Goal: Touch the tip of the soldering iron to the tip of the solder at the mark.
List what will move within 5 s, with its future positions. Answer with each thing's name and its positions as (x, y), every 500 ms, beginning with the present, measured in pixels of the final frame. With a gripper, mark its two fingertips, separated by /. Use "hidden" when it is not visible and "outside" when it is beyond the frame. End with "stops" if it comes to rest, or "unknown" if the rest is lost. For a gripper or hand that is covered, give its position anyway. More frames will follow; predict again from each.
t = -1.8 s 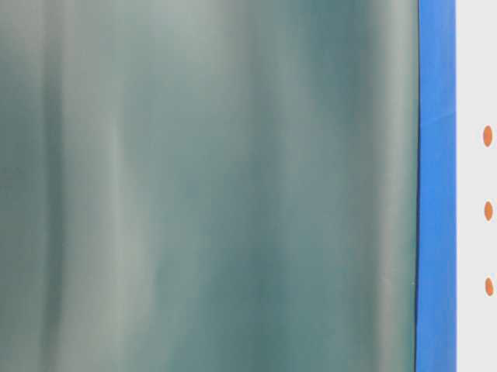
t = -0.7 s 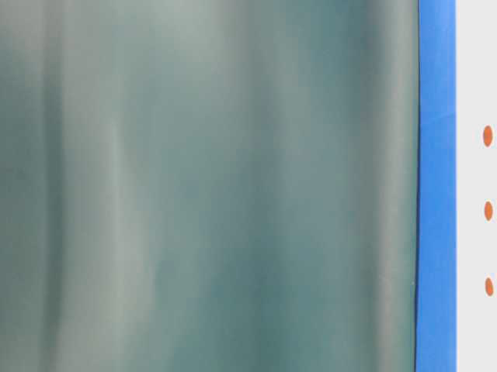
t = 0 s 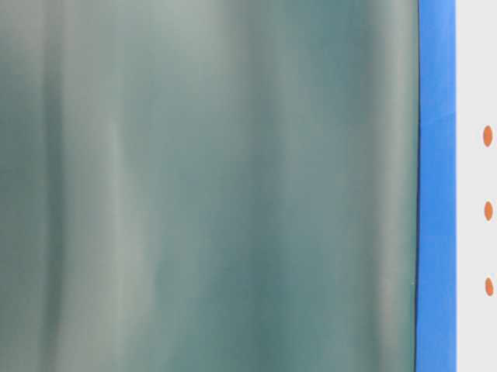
red-handled soldering iron: hidden hidden hidden hidden hidden hidden (458, 24) (394, 39) (390, 37) stops
yellow solder wire: hidden hidden hidden hidden hidden hidden hidden (404, 308) (402, 312) (436, 322) (474, 329)
left gripper: outside outside outside outside outside outside outside (404, 357)/(398, 349) (402, 360)/(396, 352) (432, 368)/(426, 363) outside

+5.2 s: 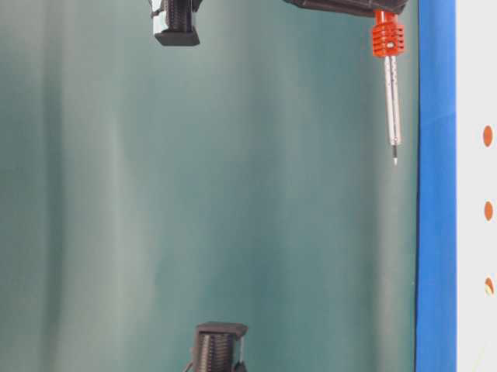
red-handled soldering iron: (388, 40) (389, 47) (409, 95) (435, 143) (451, 164) (455, 163) (456, 162) (456, 162) (456, 162) (456, 162) (447, 146)
yellow solder wire: (489, 332) (495, 332) (495, 332) (495, 332) (495, 332) (495, 332) (495, 332) (495, 332) (495, 332) (495, 332) (478, 337)
right gripper: (405, 5)/(401, 9) (409, 11)/(405, 16) (426, 61)/(422, 66) (449, 109)/(445, 115) (465, 129)/(461, 136) (470, 128)/(466, 135) (471, 126)/(467, 133) (471, 126)/(467, 133) (471, 126)/(467, 133) (471, 126)/(467, 133) (461, 111)/(458, 117)

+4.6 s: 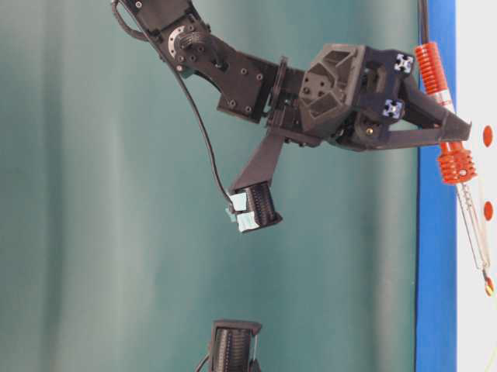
red-handled soldering iron: (456, 162) (444, 141) (432, 119) (422, 96) (420, 71) (424, 69) (433, 68) (443, 74) (456, 81) (464, 84) (464, 83)
yellow solder wire: (495, 332) (473, 338) (450, 345) (433, 347) (435, 333) (456, 303) (479, 295) (481, 299) (477, 295) (475, 293) (474, 292)
left gripper: outside outside outside outside outside (467, 322)/(462, 314) (494, 302)/(491, 293) (495, 311)/(493, 302) (491, 308)/(487, 299) (488, 306)/(483, 297) (487, 304)/(482, 295)
right gripper: (471, 126)/(467, 133) (459, 106)/(455, 112) (447, 85)/(443, 92) (437, 62)/(433, 69) (436, 33)/(433, 40) (440, 31)/(436, 38) (449, 30)/(445, 38) (459, 36)/(455, 43) (473, 43)/(469, 50) (481, 46)/(477, 54) (481, 44)/(477, 52)

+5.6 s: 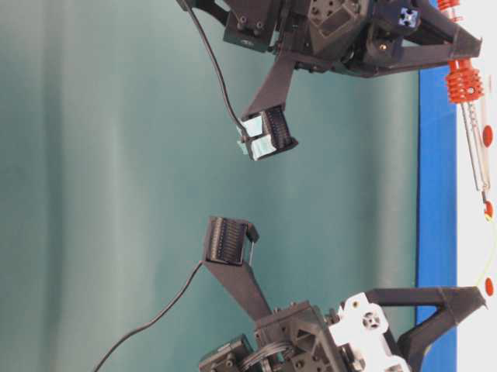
red-handled soldering iron: (464, 81) (464, 81) (464, 81) (464, 81) (456, 74) (423, 33) (421, 16) (420, 9) (424, 8) (435, 9) (449, 10)
yellow solder wire: (474, 291) (474, 291) (473, 291) (452, 308) (424, 328) (423, 325) (417, 296) (412, 264) (443, 241) (447, 238) (446, 236)
left gripper: (485, 301)/(481, 292) (486, 301)/(481, 292) (485, 302)/(480, 293) (454, 333)/(449, 327) (413, 370)/(408, 368) (412, 370)/(407, 366) (424, 319)/(419, 313) (438, 258)/(433, 250) (477, 225)/(471, 216) (482, 219)/(476, 210) (480, 216)/(474, 208)
right gripper: (481, 43)/(477, 50) (481, 42)/(477, 50) (481, 41)/(478, 49) (481, 41)/(478, 49) (474, 35)/(470, 43) outside outside outside outside outside outside

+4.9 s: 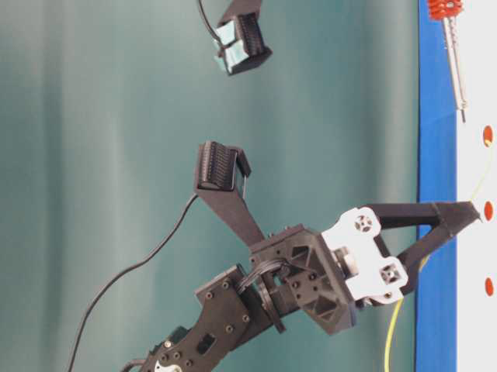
red-handled soldering iron: (445, 9) (465, 13) (465, 13) (465, 13) (465, 13) (465, 13) (465, 13) (464, 13) (439, 11) (411, 15) (390, 28)
yellow solder wire: (446, 236) (446, 236) (454, 235) (454, 234) (453, 234) (453, 233) (433, 242) (391, 262) (395, 273) (394, 281) (419, 290)
left gripper: (480, 216)/(474, 208) (480, 216)/(475, 208) (489, 217)/(484, 208) (488, 216)/(483, 207) (487, 215)/(482, 206) (487, 215)/(481, 205) (466, 224)/(461, 215) (421, 247)/(415, 238) (416, 272)/(409, 263) (410, 289)/(403, 280) (406, 294)/(399, 284)

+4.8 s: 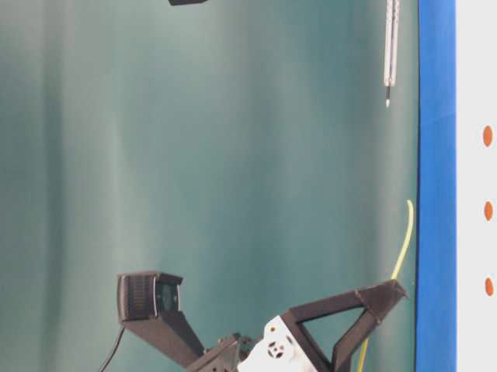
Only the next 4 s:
red-handled soldering iron: (392, 23) (387, 35) hidden hidden hidden hidden hidden hidden hidden
yellow solder wire: (391, 284) (454, 298) hidden hidden hidden hidden hidden hidden hidden

